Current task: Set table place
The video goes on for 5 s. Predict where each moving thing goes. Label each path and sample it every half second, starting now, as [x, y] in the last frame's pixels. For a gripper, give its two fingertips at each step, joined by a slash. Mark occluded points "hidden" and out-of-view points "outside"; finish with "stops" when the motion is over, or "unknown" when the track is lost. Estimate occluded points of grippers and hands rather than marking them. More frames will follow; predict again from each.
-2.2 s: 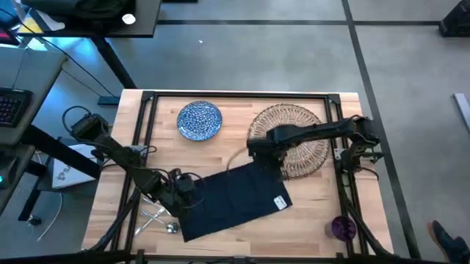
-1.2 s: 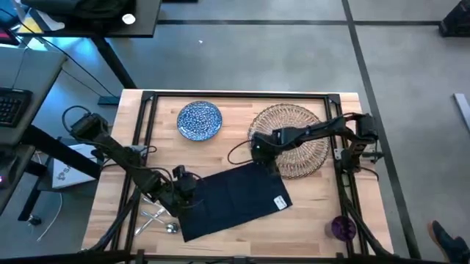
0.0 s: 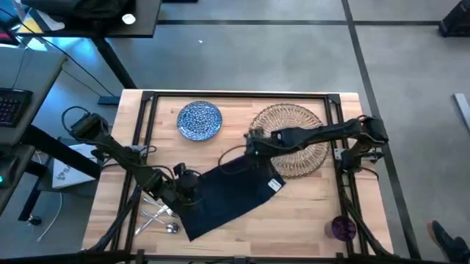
navy cloth napkin: [225, 192] [225, 192] [225, 192] [225, 189] [225, 188] [226, 191] [227, 193] [231, 194] [235, 193] [240, 192] [244, 193]
left gripper: [179, 202]/[182, 198] [188, 202]/[192, 193] [210, 185]/[214, 175] [222, 162]/[226, 156] [222, 162]/[225, 159] [223, 174]/[226, 171] [224, 187]/[227, 183] [221, 188]/[224, 184] [215, 184]/[219, 178] [209, 179]/[214, 172] [221, 178]/[225, 172]
right gripper: [261, 158]/[258, 155] [263, 162]/[259, 155] [261, 177]/[257, 167] [260, 185]/[258, 178] [256, 186]/[255, 182] [249, 188]/[248, 185] [242, 191]/[241, 187] [242, 195]/[241, 191] [247, 200]/[246, 196] [251, 205]/[251, 201] [255, 209]/[256, 205]

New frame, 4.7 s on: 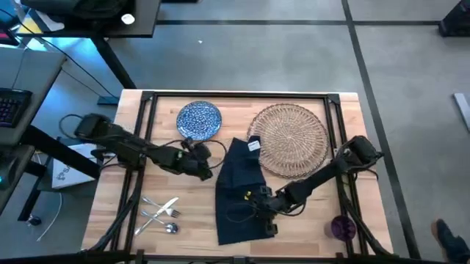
navy cloth napkin: [242, 192] [245, 194] [239, 193] [236, 193] [233, 195] [232, 195] [230, 197] [231, 197] [233, 197] [226, 194] [226, 194]
left gripper: [207, 177]/[212, 169] [231, 180]/[233, 175] [212, 177]/[214, 173] [207, 182]/[210, 175] [198, 176]/[201, 172] [198, 183]/[203, 177] [186, 180]/[189, 177] [207, 199]/[210, 190] [210, 208]/[212, 204] [201, 202]/[202, 198] [201, 202]/[203, 198]
right gripper: [253, 207]/[253, 203] [256, 210]/[257, 207] [256, 214]/[257, 210] [256, 214]/[257, 210] [256, 213]/[256, 210] [256, 213]/[256, 210] [254, 211]/[255, 207] [245, 201]/[245, 191] [236, 173]/[236, 164] [239, 175]/[238, 168] [237, 179]/[235, 172]

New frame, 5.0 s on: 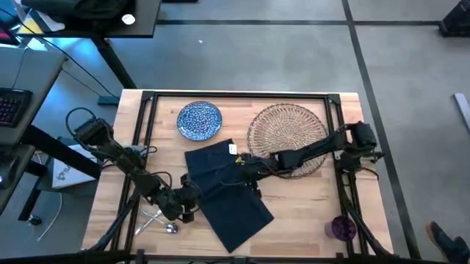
navy cloth napkin: [226, 194] [226, 194] [226, 192] [229, 191] [230, 191] [231, 191] [231, 191] [230, 190] [225, 186] [219, 190] [214, 194]
left gripper: [201, 202]/[203, 198] [201, 201]/[203, 198] [203, 199]/[204, 196] [207, 197]/[208, 193] [209, 197]/[211, 193] [212, 196]/[213, 192] [214, 195]/[215, 191] [213, 194]/[214, 190] [209, 189]/[210, 186] [208, 187]/[209, 183] [207, 185]/[208, 181]
right gripper: [237, 179]/[235, 172] [235, 176]/[233, 171] [234, 177]/[232, 173] [236, 177]/[235, 174] [237, 177]/[236, 173] [238, 177]/[236, 173] [238, 177]/[237, 173] [235, 177]/[234, 173] [233, 177]/[231, 173] [234, 183]/[232, 179] [235, 189]/[233, 185]

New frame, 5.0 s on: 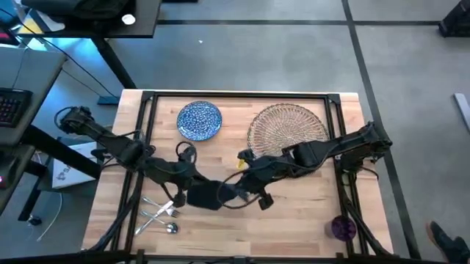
navy cloth napkin: [214, 194] [209, 191] [205, 188] [210, 184] [219, 182] [221, 181] [220, 177] stops
left gripper: [207, 185]/[208, 181] [210, 185]/[211, 182] [211, 184]/[211, 180] [211, 183]/[211, 180] [211, 185]/[211, 182] [213, 195]/[211, 192] [210, 198]/[206, 193] [206, 199]/[200, 192] [205, 197]/[196, 189] [206, 195]/[198, 188] [209, 191]/[202, 185]
right gripper: [235, 189]/[233, 185] [224, 183]/[222, 174] [215, 181]/[216, 173] [217, 180]/[218, 175] [223, 183]/[223, 179] [229, 195]/[230, 192] [227, 195]/[228, 191] [223, 192]/[225, 187] [216, 192]/[216, 187] stops

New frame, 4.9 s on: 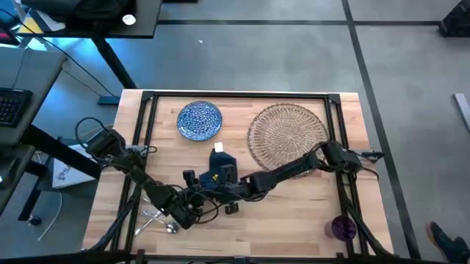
navy cloth napkin: [219, 175] [219, 175] [220, 173] [218, 171] [217, 169] [214, 164] [214, 164] [215, 169] [217, 176] [220, 180] [223, 176]
left gripper: [209, 192]/[201, 185] [209, 188]/[206, 184] [211, 180]/[209, 177] [214, 175]/[212, 171] [214, 175]/[212, 171] [213, 172]/[211, 168] [213, 172]/[211, 168] [213, 175]/[211, 171] [213, 178]/[212, 175] [213, 179]/[212, 176] [212, 171]/[212, 168]
right gripper: [215, 191]/[215, 187] [215, 190]/[215, 186] [218, 183]/[218, 179] [222, 183]/[226, 176] [221, 186]/[229, 178] [222, 183]/[230, 175] [221, 176]/[226, 170] [226, 173]/[229, 168] [233, 171]/[235, 167] [240, 169]/[240, 166] [237, 163]/[237, 159]

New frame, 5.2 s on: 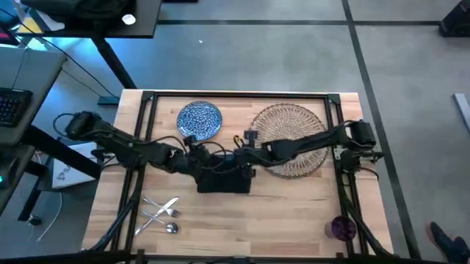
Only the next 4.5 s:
navy cloth napkin: [224, 174] [219, 179] [225, 187] [223, 196] [220, 204] [217, 204] [213, 189] [208, 174] [206, 173] [203, 172]
left gripper: [211, 168]/[212, 164] [210, 180]/[211, 176] [213, 192]/[213, 188] [211, 200]/[212, 196] [208, 204]/[209, 201] [205, 198]/[206, 194] [202, 187]/[203, 184] [199, 177]/[199, 174] [198, 177]/[198, 173] [195, 173]/[195, 169]
right gripper: [236, 160]/[236, 156] [234, 177]/[233, 174] [237, 182]/[237, 178] [236, 177]/[235, 174] [226, 187]/[225, 183] [221, 187]/[220, 183] [217, 180]/[217, 176] [214, 177]/[213, 173] [213, 173]/[212, 169] [209, 175]/[209, 172]

